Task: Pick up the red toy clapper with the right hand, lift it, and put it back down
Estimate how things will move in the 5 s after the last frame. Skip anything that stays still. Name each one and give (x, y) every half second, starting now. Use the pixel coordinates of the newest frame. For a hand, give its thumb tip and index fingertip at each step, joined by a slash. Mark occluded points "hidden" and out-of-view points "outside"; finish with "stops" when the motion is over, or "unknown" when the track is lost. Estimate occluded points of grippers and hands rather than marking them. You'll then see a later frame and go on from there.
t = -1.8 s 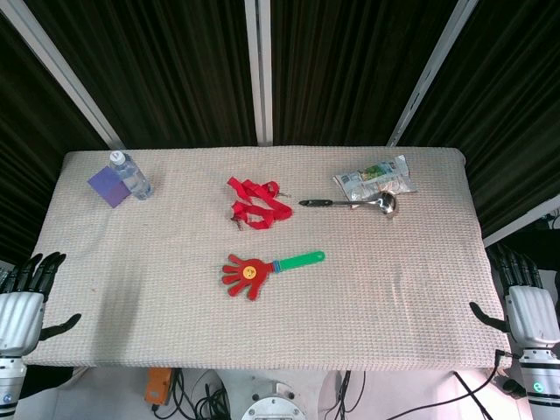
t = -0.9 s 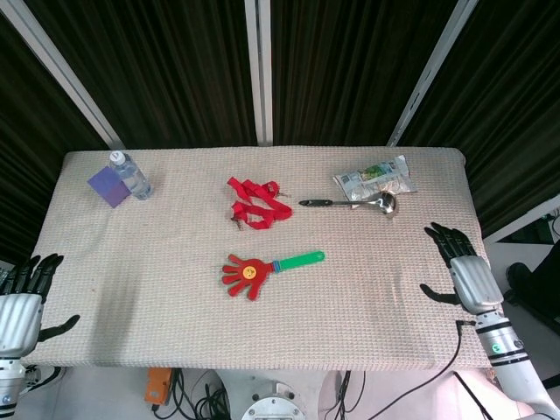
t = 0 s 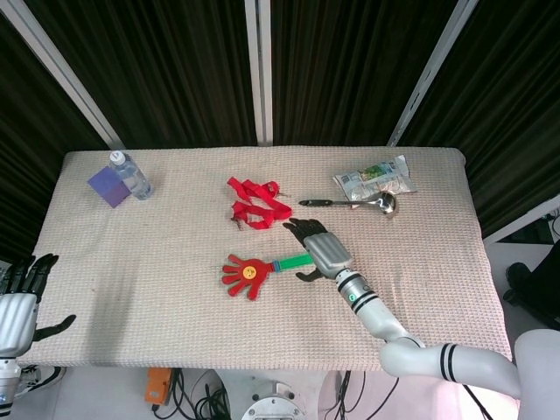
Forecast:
red hand-shaped toy clapper with green handle: (266, 271) (266, 271) (266, 271) (266, 270) (265, 271) (264, 271) (265, 265) (283, 233) (297, 215) (313, 230) (319, 211)
left robot hand: (75, 316)/(58, 255) (71, 317)/(51, 256) (67, 316)/(47, 256) (62, 316)/(42, 255) (60, 316)/(39, 255) (59, 317)/(37, 256) (60, 317)/(37, 257) (62, 317)/(40, 257) (64, 316)/(43, 256) stops
right robot hand: (297, 274)/(283, 224) (285, 278)/(272, 237) (276, 280)/(265, 249) (272, 276)/(263, 255) (271, 275)/(263, 260) (269, 273)/(263, 260) (271, 267)/(266, 255) (292, 245)/(291, 227) (308, 232)/(307, 209) (320, 236)/(315, 220) (327, 223)/(326, 204)

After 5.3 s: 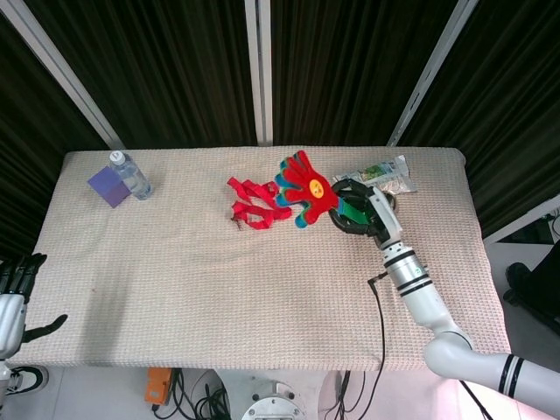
red hand-shaped toy clapper with green handle: (321, 194) (346, 180) (328, 211) (326, 223) (340, 195) (332, 203) (303, 234) (302, 237) (291, 223) (288, 239) (288, 255)
right robot hand: (331, 211)/(333, 190) (343, 210)/(345, 191) (337, 220)/(334, 202) (334, 228)/(329, 214) (339, 222)/(339, 205) (331, 229)/(331, 212) (309, 241)/(305, 227) (308, 243)/(304, 229) (300, 239)/(299, 222) (297, 249)/(295, 233) (294, 259)/(290, 246)

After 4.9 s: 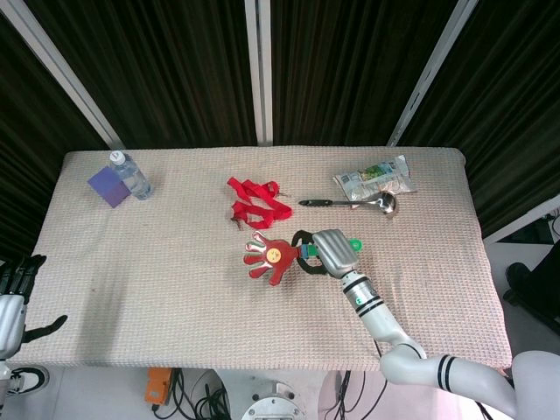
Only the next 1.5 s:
red hand-shaped toy clapper with green handle: (291, 255) (276, 258) (278, 273) (278, 273)
right robot hand: (297, 258)/(293, 245) (281, 263)/(278, 249) (319, 273)/(317, 222) (375, 272)/(379, 220)

